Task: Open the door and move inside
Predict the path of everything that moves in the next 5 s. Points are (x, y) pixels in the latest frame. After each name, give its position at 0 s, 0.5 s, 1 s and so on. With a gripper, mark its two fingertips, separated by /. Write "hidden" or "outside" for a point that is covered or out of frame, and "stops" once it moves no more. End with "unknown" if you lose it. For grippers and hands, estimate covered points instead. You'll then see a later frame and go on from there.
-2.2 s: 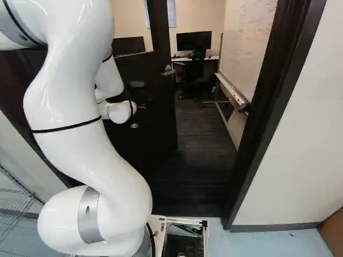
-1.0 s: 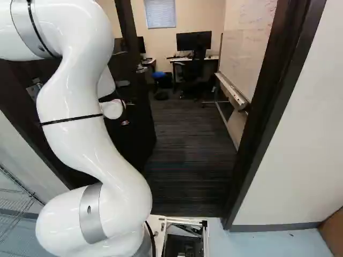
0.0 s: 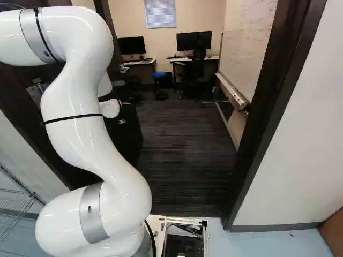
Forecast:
black two-finger gripper: (117, 94)/(134, 96) (119, 94)/(136, 97) (121, 94)/(138, 97) (123, 94)/(140, 97) (126, 95)/(144, 99) (130, 97)/(149, 101) (137, 101)/(157, 106) (143, 104)/(165, 111) (146, 109)/(169, 117) (147, 112)/(171, 120) (147, 112)/(171, 121)

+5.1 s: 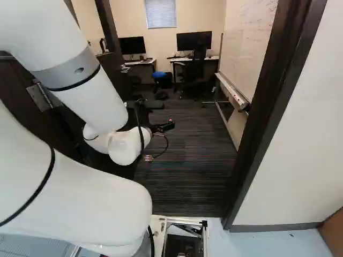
dark wooden door with window: (91, 86) (86, 90) (74, 101) (63, 110) (51, 119) (40, 128) (32, 140) (24, 151) (19, 158) hidden hidden

